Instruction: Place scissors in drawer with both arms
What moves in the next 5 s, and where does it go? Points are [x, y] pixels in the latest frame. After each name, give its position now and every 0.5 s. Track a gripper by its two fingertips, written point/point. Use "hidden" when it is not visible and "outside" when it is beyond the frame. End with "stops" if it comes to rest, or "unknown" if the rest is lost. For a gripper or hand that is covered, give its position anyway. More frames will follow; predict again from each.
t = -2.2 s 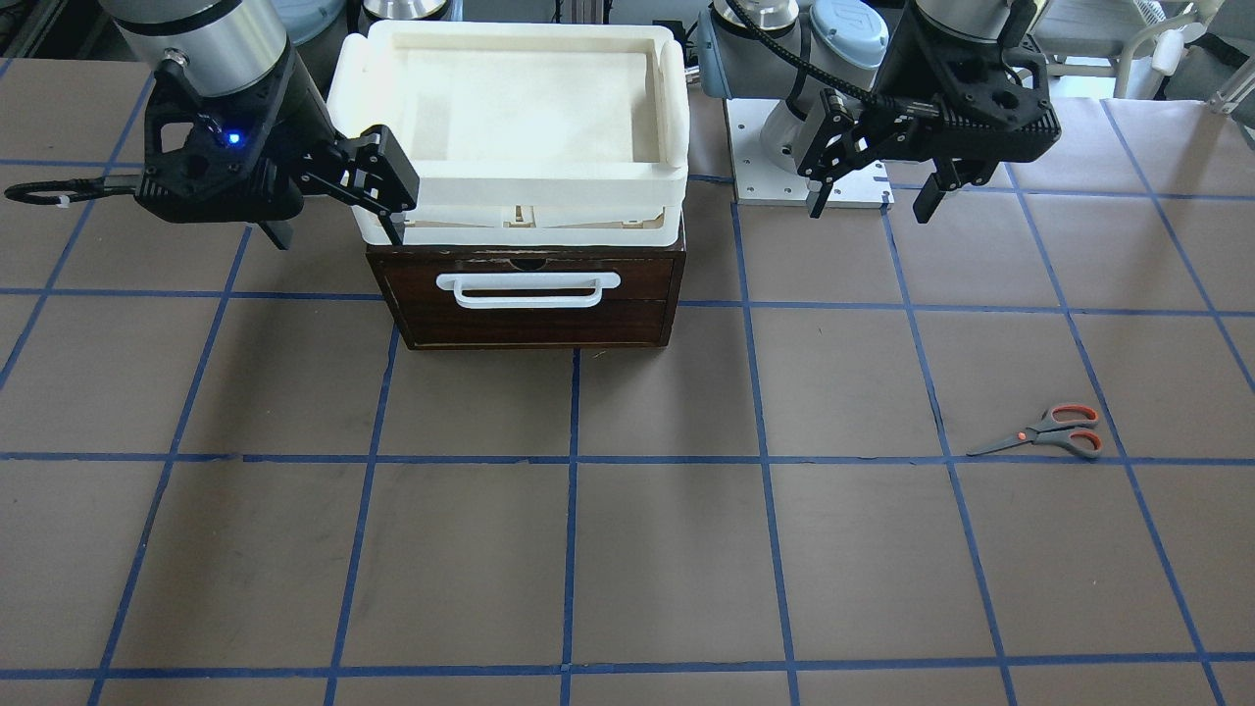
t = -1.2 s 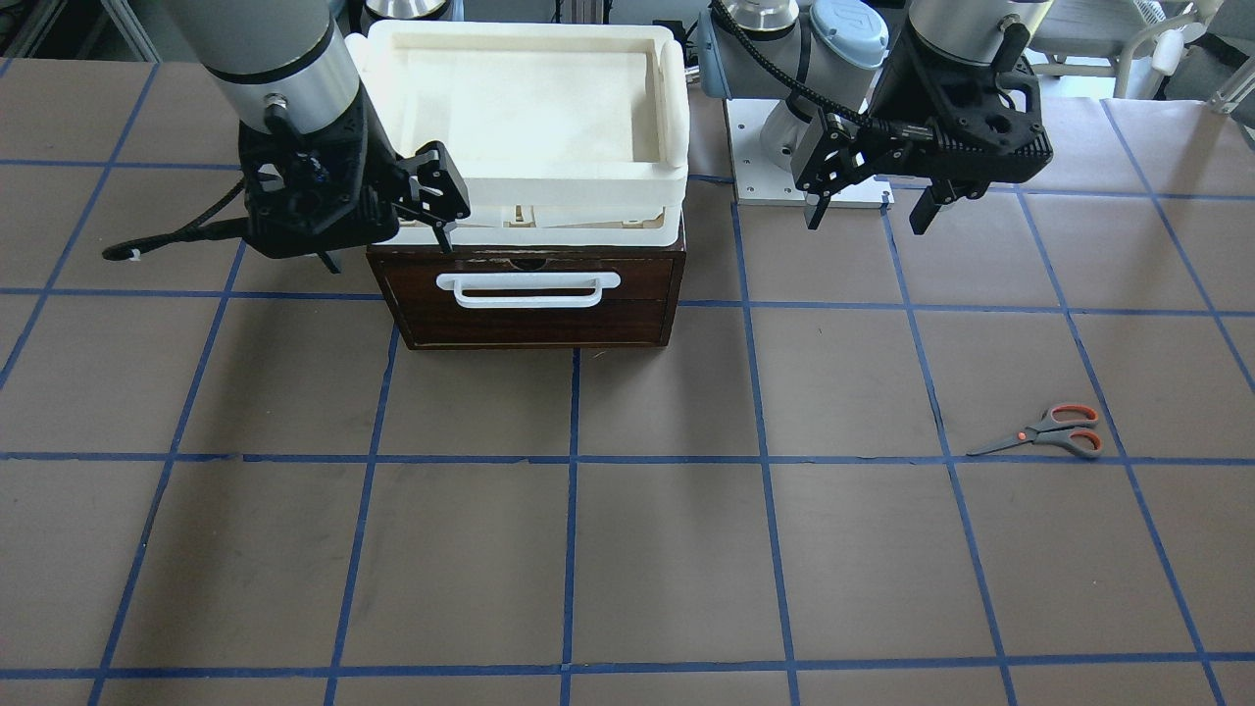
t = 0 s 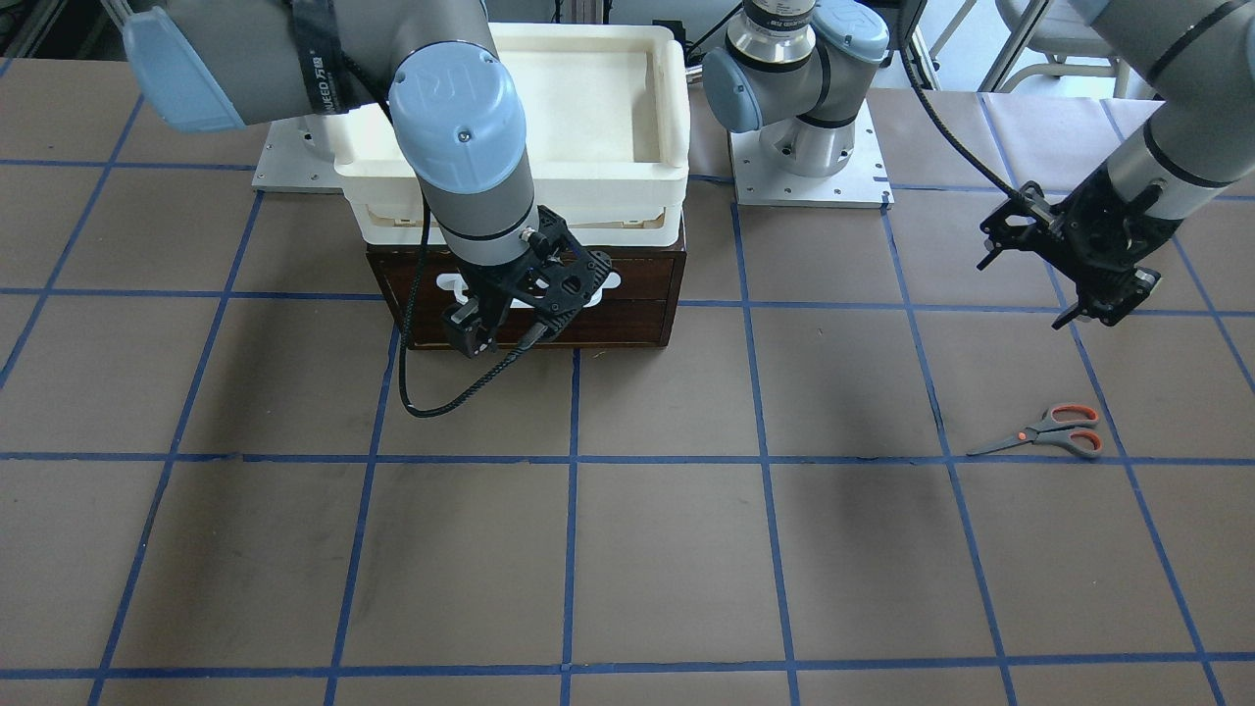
orange and grey scissors: [1045, 433] [1045, 433] [1045, 433] [1045, 433] [1045, 433] [1045, 433] [1045, 433] [1045, 433] [1063, 444] [1084, 456] [1095, 448]
robot's left gripper: [1048, 322]/[979, 269] [1077, 402]/[1023, 340] [1092, 450]/[1044, 389] [1070, 461]/[1038, 399] [1068, 467]/[1036, 408] [1067, 472]/[1035, 413] [1056, 469]/[1027, 413] [1050, 464]/[1026, 417] [1044, 454]/[1034, 434] [1076, 467]/[1064, 445] [1092, 460]/[1081, 433]
robot's right gripper: [545, 285]/[490, 344] [548, 281]/[504, 345] [535, 276]/[503, 345] [523, 286]/[513, 360] [527, 305]/[520, 379] [522, 289]/[515, 363] [522, 291]/[517, 365] [523, 303]/[520, 376] [527, 318]/[523, 391] [521, 329]/[516, 403] [526, 350]/[522, 425]

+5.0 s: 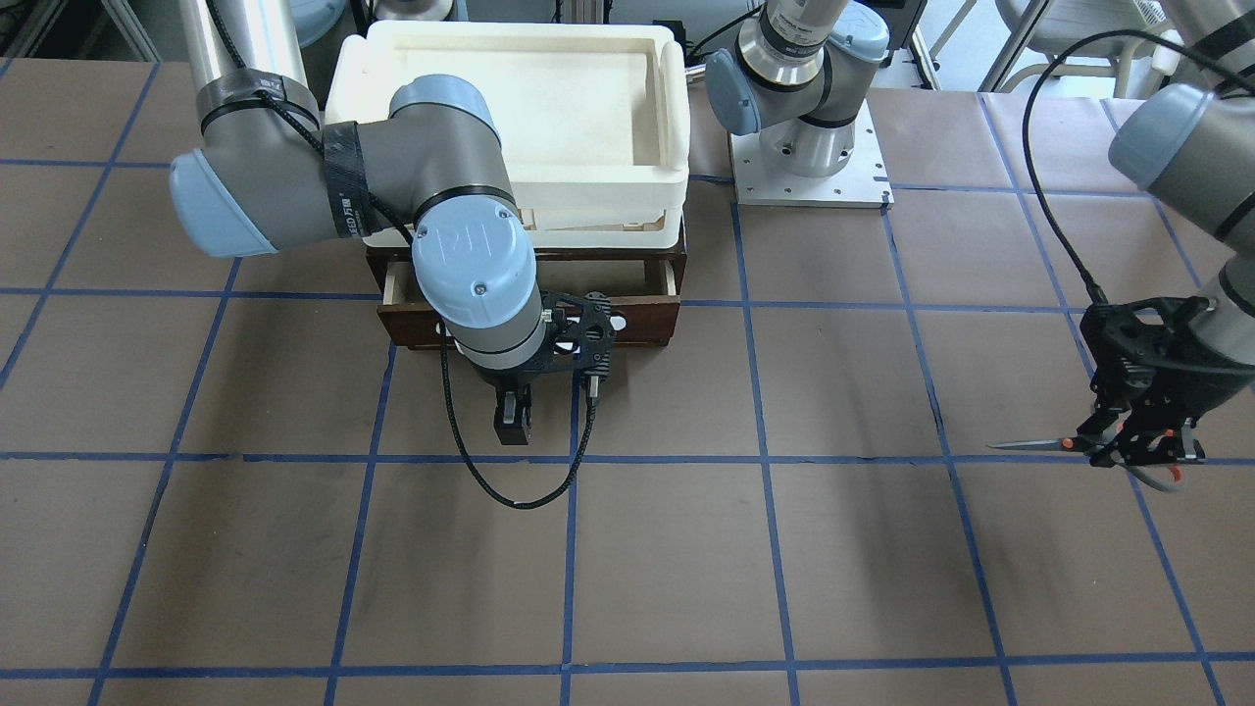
orange and grey scissors: [1102, 451] [1019, 412] [937, 373] [874, 343] [873, 343] [871, 346] [869, 349] [868, 350] [867, 351] [858, 349] [839, 345]
wooden drawer with white handle: [529, 288] [529, 296] [529, 304] [529, 310] [529, 310] [529, 313] [529, 317] [530, 327] [531, 336] stops
robot's left gripper: [1093, 463]/[1081, 437] [1051, 409]/[1042, 380] [915, 363]/[907, 334] [864, 352]/[855, 323] [861, 352]/[853, 323] [859, 358]/[851, 329] stops
robot's right gripper: [526, 348]/[521, 422] [528, 367]/[522, 442] [520, 392]/[513, 469] [519, 397]/[512, 474] [519, 379]/[512, 455] [520, 383]/[514, 459] [523, 398]/[517, 474] [525, 409]/[518, 487] [523, 427]/[515, 506] [524, 443]/[516, 524] [520, 449]/[510, 531]

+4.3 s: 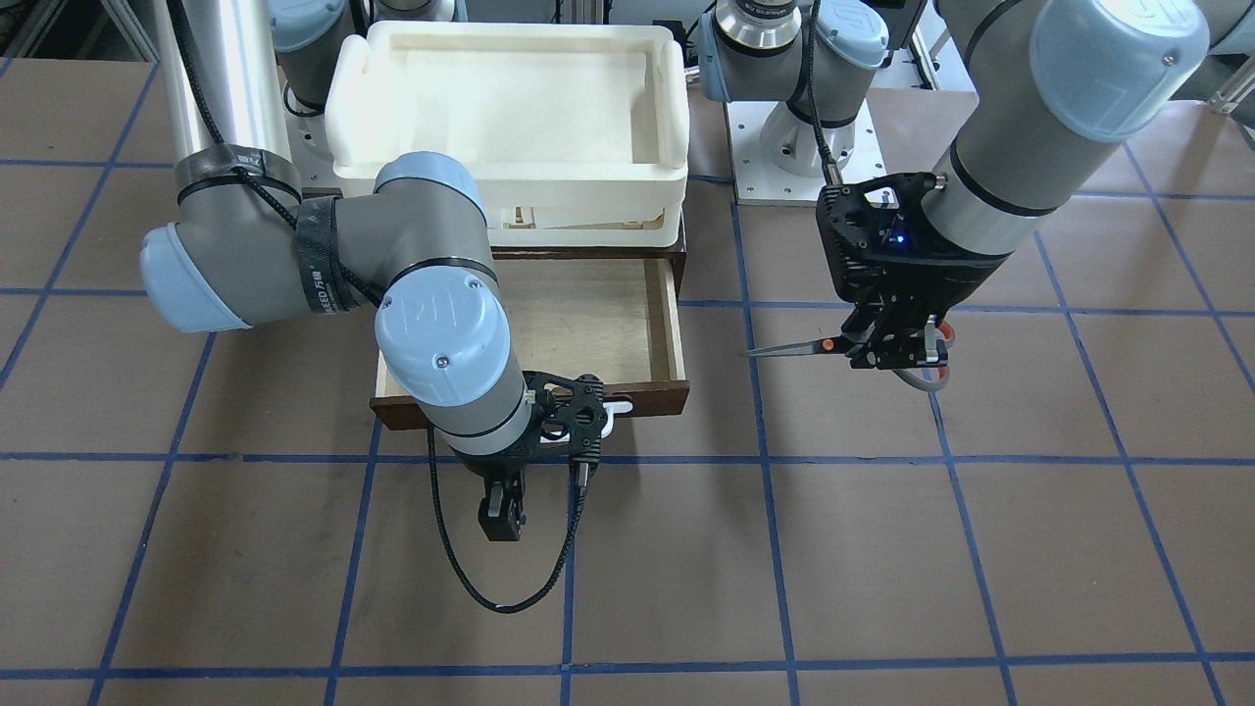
orange and grey scissors: [867, 351] [847, 347] [828, 343] [790, 338] [692, 332] [595, 327] [559, 326] [549, 326] [547, 334] [547, 343] [547, 346]
robot's left gripper: [857, 363]/[849, 334] [857, 364]/[848, 335] [852, 363]/[844, 334] [779, 347]/[774, 318] [670, 325]/[668, 297] [583, 336]/[582, 309] [546, 337]/[546, 311] [543, 334]/[542, 308] [540, 335]/[538, 309] [538, 349]/[535, 294] [554, 336]/[538, 261]
robot's right gripper: [523, 436]/[515, 516] [523, 447]/[514, 529] [515, 452]/[504, 534] [495, 455]/[474, 541] [364, 386]/[300, 476] [318, 280]/[229, 357] [319, 247]/[207, 302] [329, 250]/[215, 290] [333, 251]/[220, 286] [326, 252]/[210, 282] [314, 256]/[195, 278]

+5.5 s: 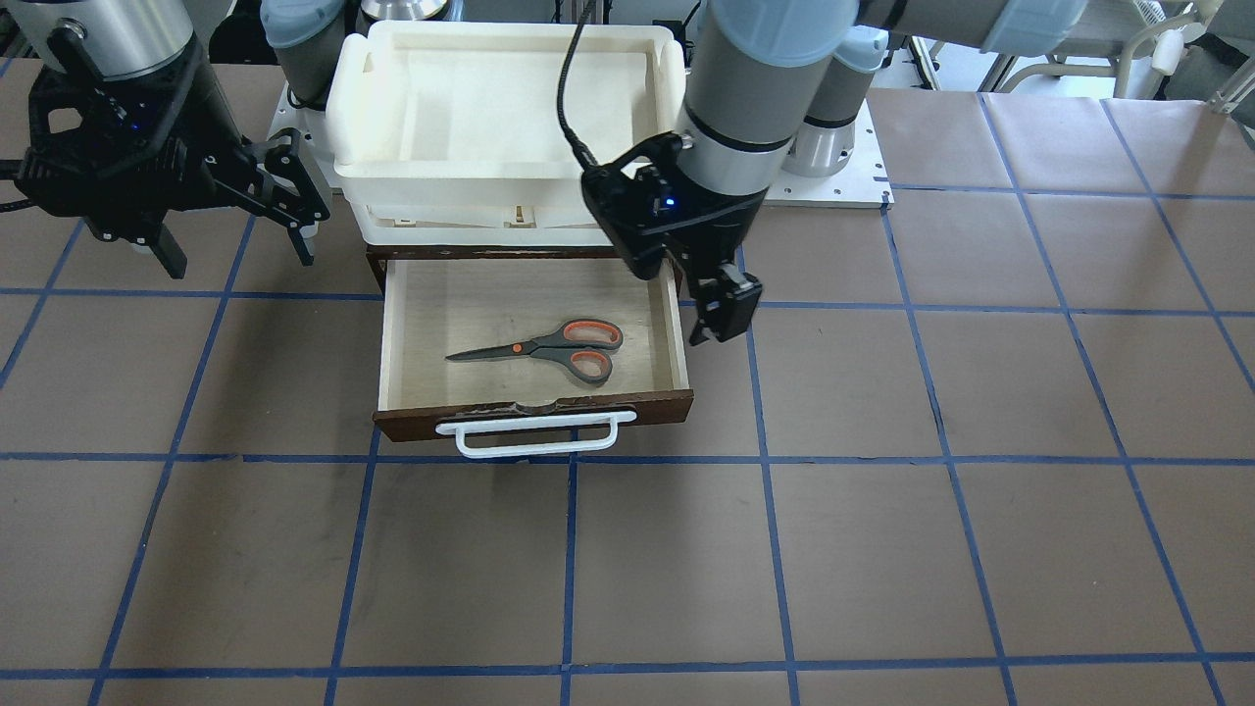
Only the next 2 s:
robot's left gripper: [691, 337]/[642, 266] [823, 281]/[737, 238] [900, 239]/[802, 225] [933, 261]/[830, 253] [936, 272]/[833, 272]
robot's right gripper: [308, 260]/[189, 271] [320, 268]/[207, 265] [329, 272]/[216, 266] stops

